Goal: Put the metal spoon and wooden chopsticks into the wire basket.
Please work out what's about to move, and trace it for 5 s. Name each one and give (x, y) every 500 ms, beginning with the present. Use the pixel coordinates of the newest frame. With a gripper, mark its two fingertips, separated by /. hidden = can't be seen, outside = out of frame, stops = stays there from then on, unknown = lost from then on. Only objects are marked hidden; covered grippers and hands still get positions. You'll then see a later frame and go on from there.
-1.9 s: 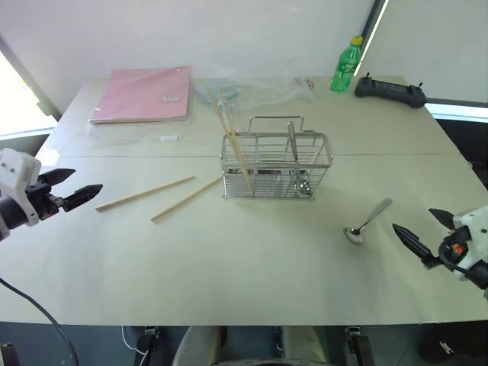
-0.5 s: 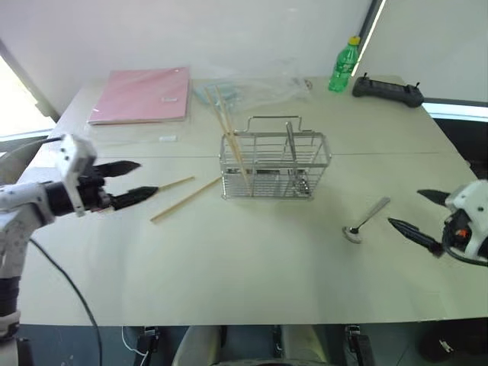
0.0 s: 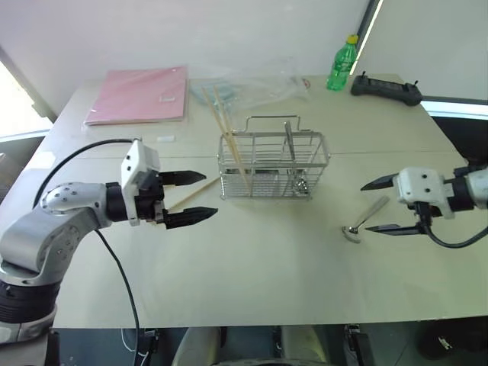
metal spoon: (364, 223) (361, 220) (359, 218) (356, 216) (353, 213) (347, 201) (318, 135) (298, 94) (313, 74) (328, 55) (346, 64)
wooden chopstick: (188, 198) (184, 200) (181, 201) (179, 201) (177, 202) (179, 202) stops
wire basket: (272, 162) (268, 162) (266, 162) (264, 161) (261, 161) (264, 162) (266, 161) stops
left gripper: (207, 177)/(219, 210) (214, 188)/(225, 226) (217, 198)/(225, 239) (218, 195)/(226, 236) (218, 191)/(226, 234) (219, 184)/(227, 225) (222, 171)/(229, 212) (221, 144)/(231, 184) (217, 134)/(230, 172) (213, 124)/(228, 160) (213, 121)/(228, 158)
right gripper: (360, 189)/(364, 229) (358, 211)/(381, 243) (349, 208)/(373, 237) (347, 209)/(363, 228) (346, 211)/(354, 220) (339, 203)/(342, 206) (312, 141)/(311, 144) (292, 98)/(289, 101) (305, 77)/(301, 80) (317, 56)/(313, 59) (335, 66)/(331, 70)

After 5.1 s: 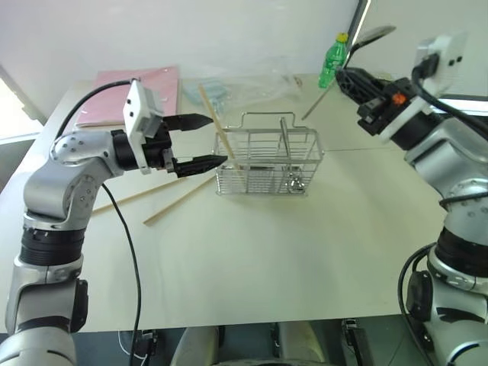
metal spoon: (350, 66) (310, 136) (301, 145) (302, 147) (306, 147) stops
wooden chopstick: (138, 196) (138, 196) (138, 196) (138, 196) (141, 194) (141, 193) (140, 191) (140, 191) (141, 189) (141, 188) (132, 184)
left gripper: (213, 120)/(228, 157) (214, 118)/(229, 156) (194, 121)/(208, 157) (157, 147)/(164, 177) (175, 159)/(181, 186) (179, 165)/(184, 182) (181, 171)/(183, 175) (181, 168)/(184, 177) (181, 168)/(185, 179) (182, 173)/(185, 177) (172, 167)/(174, 171)
right gripper: (339, 68)/(335, 72) (310, 117)/(307, 122) (348, 103)/(326, 132) (334, 162)/(323, 205) (333, 167)/(314, 209) (332, 181)/(313, 223) (329, 201)/(312, 244) stops

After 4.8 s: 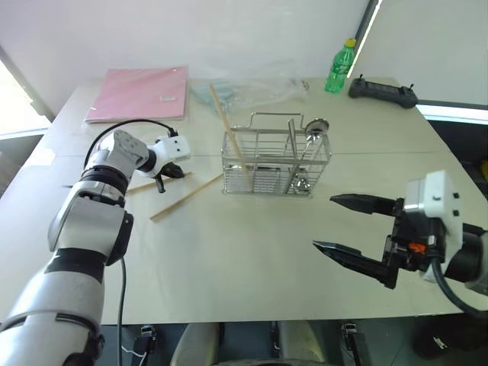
metal spoon: (307, 147) (308, 147) (308, 147) (307, 147) (307, 147) (308, 147) (308, 147) (316, 149) (317, 149) (316, 149) (319, 152)
wooden chopstick: (141, 188) (119, 178) (133, 95) (199, 46) (252, 45) (257, 97) (257, 141) (265, 142) (266, 141) (265, 141) (269, 149)
wooden chopstick: (186, 197) (186, 197) (188, 196) (187, 197) (187, 197) (188, 196) (188, 196) (194, 195) (195, 195) (194, 195) (192, 188)
wire basket: (274, 160) (274, 160) (276, 160) (274, 160) (275, 160) (276, 160) (276, 160) (283, 161) (284, 161) (283, 160) (287, 166)
left gripper: (182, 173)/(185, 177) (157, 158)/(159, 162) (135, 45)/(138, 48) outside outside (270, 28)/(283, 33) (246, 0)/(267, 7) (206, 101)/(218, 117) (202, 153)/(208, 173) (213, 168)/(217, 187) (213, 177)/(215, 185)
right gripper: (329, 199)/(313, 242) (326, 196)/(310, 241) (329, 181)/(310, 225) (336, 164)/(314, 205) (342, 155)/(318, 193) (346, 151)/(321, 189) (348, 150)/(323, 188) (347, 174)/(323, 208) (348, 181)/(323, 211) (352, 176)/(324, 204) (357, 172)/(327, 199)

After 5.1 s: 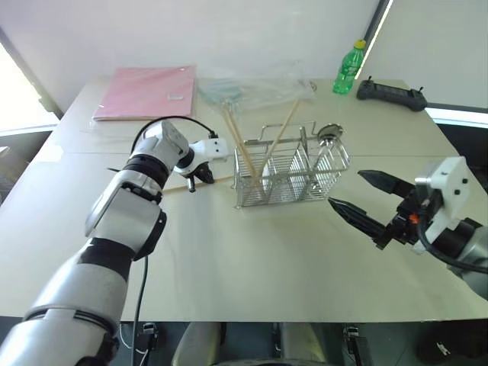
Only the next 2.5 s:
wooden chopstick: (191, 186) (188, 182) (153, 132) (195, 137) (237, 142) (260, 149)
left gripper: (212, 178)/(214, 183) (204, 174)/(207, 178) (158, 111)/(160, 114) (199, 94)/(208, 100) (241, 77)/(257, 87) (263, 64)/(291, 82)

